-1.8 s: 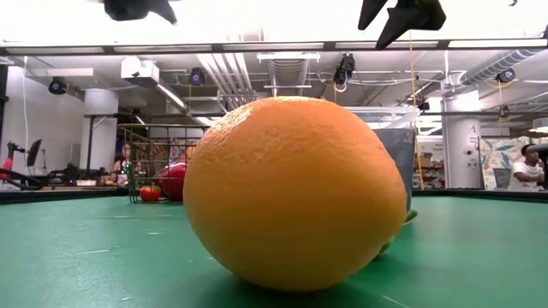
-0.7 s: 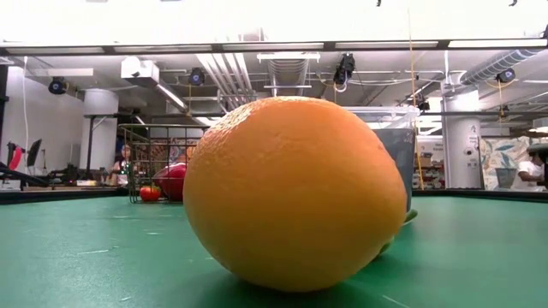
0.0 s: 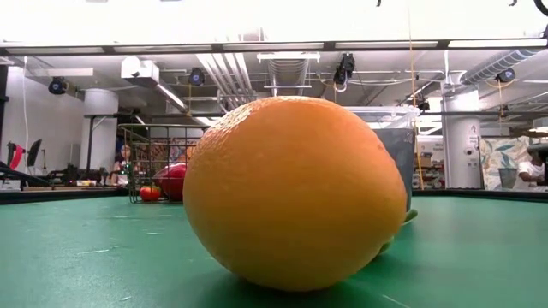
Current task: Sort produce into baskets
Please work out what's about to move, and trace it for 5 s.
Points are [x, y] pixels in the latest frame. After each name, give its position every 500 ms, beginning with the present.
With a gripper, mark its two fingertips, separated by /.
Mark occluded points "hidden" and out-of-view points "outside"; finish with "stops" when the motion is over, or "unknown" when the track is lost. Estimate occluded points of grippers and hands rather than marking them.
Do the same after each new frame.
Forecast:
orange: [294, 193] [294, 193] [267, 113] [242, 33] [231, 28] [230, 75] [229, 121] [221, 165] [218, 183] stops
robot's right gripper: outside [232, 67]/[325, 129] [245, 152]/[324, 179] outside/[281, 27] [215, 19]/[242, 39] [227, 89]/[246, 96] [224, 120]/[243, 125] [223, 103]/[246, 113] outside/[247, 1] outside/[344, 43] [373, 194]/[399, 192]

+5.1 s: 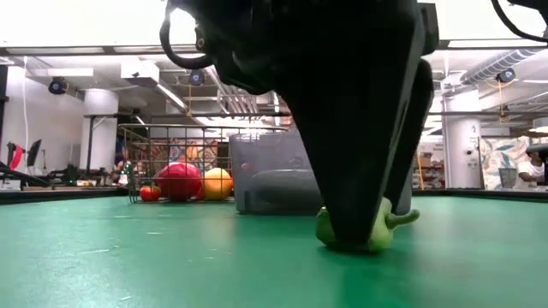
green bell pepper: [360, 222] [364, 223] [333, 127] [302, 31] hidden hidden hidden hidden hidden hidden hidden
robot's left gripper: outside outside outside outside outside outside outside outside [153, 3]/outside [136, 39]/[136, 21] [140, 82]/[142, 67]
robot's right gripper: [365, 196]/[390, 192] [364, 194]/[371, 194] [315, 63]/[320, 69] [300, 31]/[303, 33] [323, 88]/[331, 88] [302, 63]/[313, 69] [347, 45]/[355, 53] [387, 34]/[388, 47] [421, 58]/[423, 70] [437, 42]/[434, 56] [429, 46]/[422, 60]

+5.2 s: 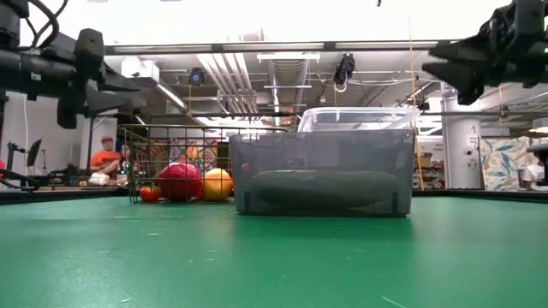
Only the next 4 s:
robot's right gripper: [425, 59]/[419, 71] [426, 84]/[421, 94] stops

